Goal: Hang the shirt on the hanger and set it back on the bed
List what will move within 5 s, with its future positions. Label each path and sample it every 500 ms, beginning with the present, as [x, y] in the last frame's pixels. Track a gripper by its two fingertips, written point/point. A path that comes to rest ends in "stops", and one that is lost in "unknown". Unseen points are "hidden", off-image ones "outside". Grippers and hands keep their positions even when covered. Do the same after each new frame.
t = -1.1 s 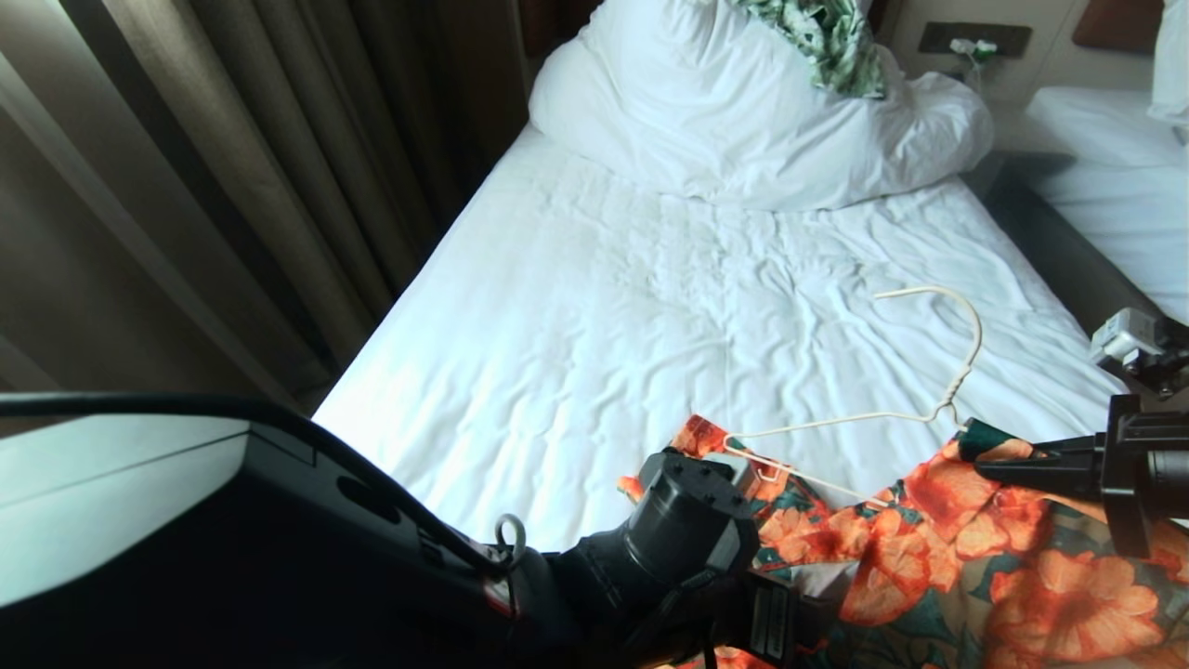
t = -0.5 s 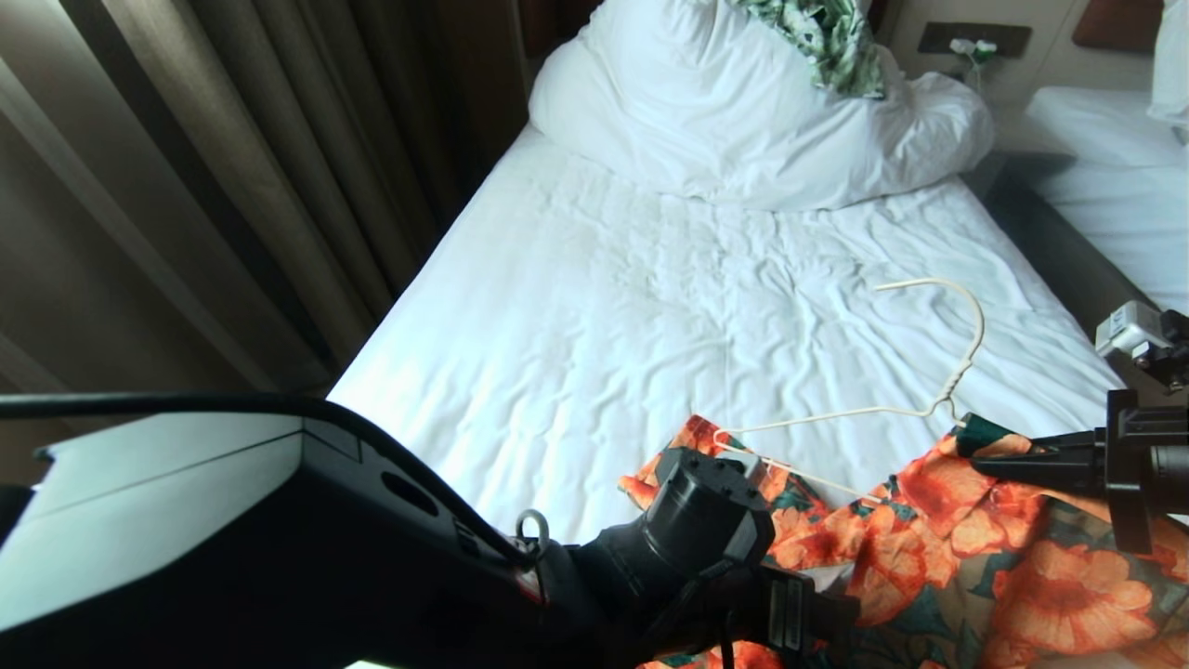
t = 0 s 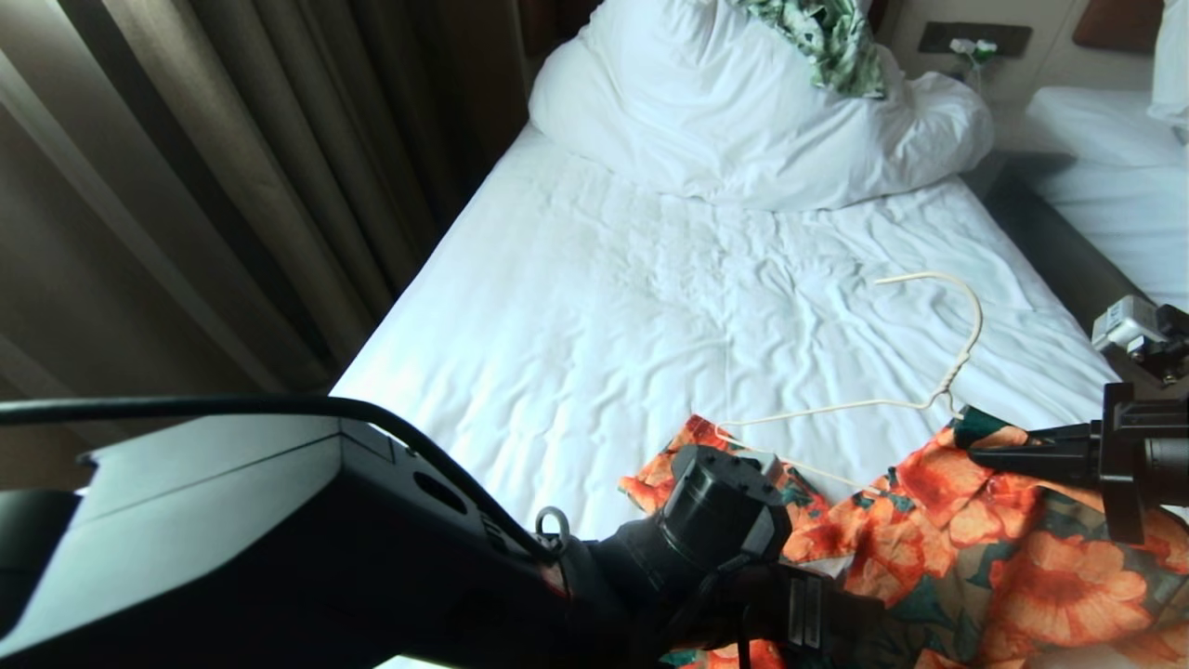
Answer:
orange floral shirt: [949, 557] [947, 554] [946, 554] [941, 552] [921, 548] [887, 551] [828, 572] [809, 580] stops
cream wire hanger: [921, 426] [920, 416] [922, 415] [924, 409] [915, 396] [889, 409] [813, 560] [760, 615] [747, 615] stops
robot's left gripper: [771, 572]/[878, 607] [773, 561]/[877, 592] [797, 568]/[852, 585] [810, 567]/[812, 568] [748, 574]/[749, 575] [668, 529]/[669, 529] [608, 505]/[609, 505] [610, 507]/[611, 507] [611, 510]/[612, 511] [612, 519]/[613, 519] [598, 547]/[599, 547]
robot's right gripper: [969, 451]/[971, 447] [965, 442]/[967, 438] [968, 440]/[970, 435] [972, 442]/[973, 438] [980, 428]/[980, 423] [970, 441]/[969, 436] [970, 439]/[969, 438] [968, 443]/[968, 441] [963, 463]/[963, 462] [924, 603]/[924, 601] outside

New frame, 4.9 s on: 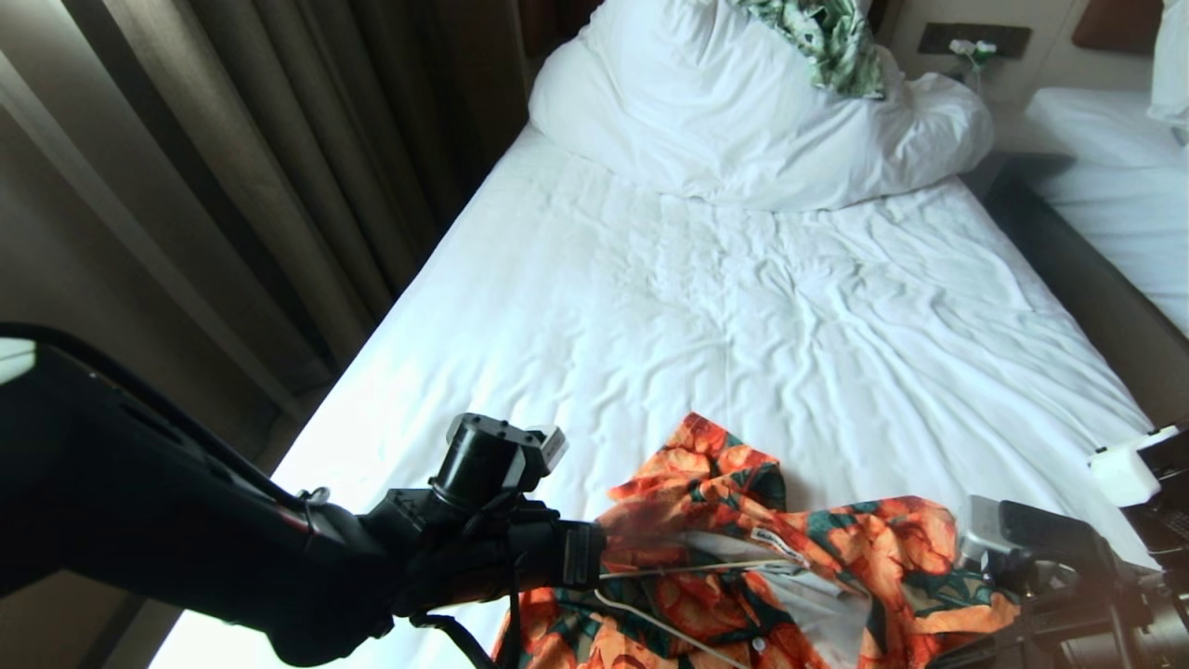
robot's left gripper: [599, 544]/[600, 545] [604, 547]/[605, 547] [529, 570]/[580, 579] [388, 548]/[389, 548] [123, 561]/[125, 560] outside outside outside outside stops
robot's right gripper: outside outside [905, 611]/[906, 610] [949, 559]/[949, 558] [1111, 532]/[1112, 532] outside outside outside outside outside outside

